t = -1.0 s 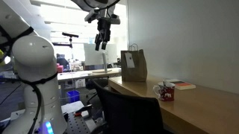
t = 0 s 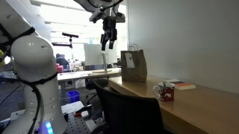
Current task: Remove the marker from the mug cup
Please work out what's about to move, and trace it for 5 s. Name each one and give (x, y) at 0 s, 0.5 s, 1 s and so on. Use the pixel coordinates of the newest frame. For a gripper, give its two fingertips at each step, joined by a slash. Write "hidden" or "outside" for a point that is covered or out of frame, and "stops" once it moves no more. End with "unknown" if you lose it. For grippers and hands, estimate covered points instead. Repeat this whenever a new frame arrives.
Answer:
white marker with black cap: (166, 90) (166, 90) (166, 90) (166, 90) (166, 90) (166, 90) (166, 90) (166, 89) (167, 83) (171, 71) (178, 77)
gripper: (111, 49)/(104, 50) (145, 55)/(132, 57) (162, 67)/(147, 67) (170, 75)/(155, 74) (170, 82)/(158, 80) (171, 87)/(160, 85) (171, 88)/(161, 86) (168, 91)/(162, 89) (168, 87)/(164, 86) (173, 73)/(169, 73) (180, 82)/(176, 81)

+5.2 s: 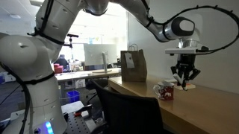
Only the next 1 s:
white marker with black cap: (181, 82) (183, 92) (185, 101)
gripper: (183, 87)/(179, 86) (188, 87)/(182, 86) (195, 78)/(179, 76)

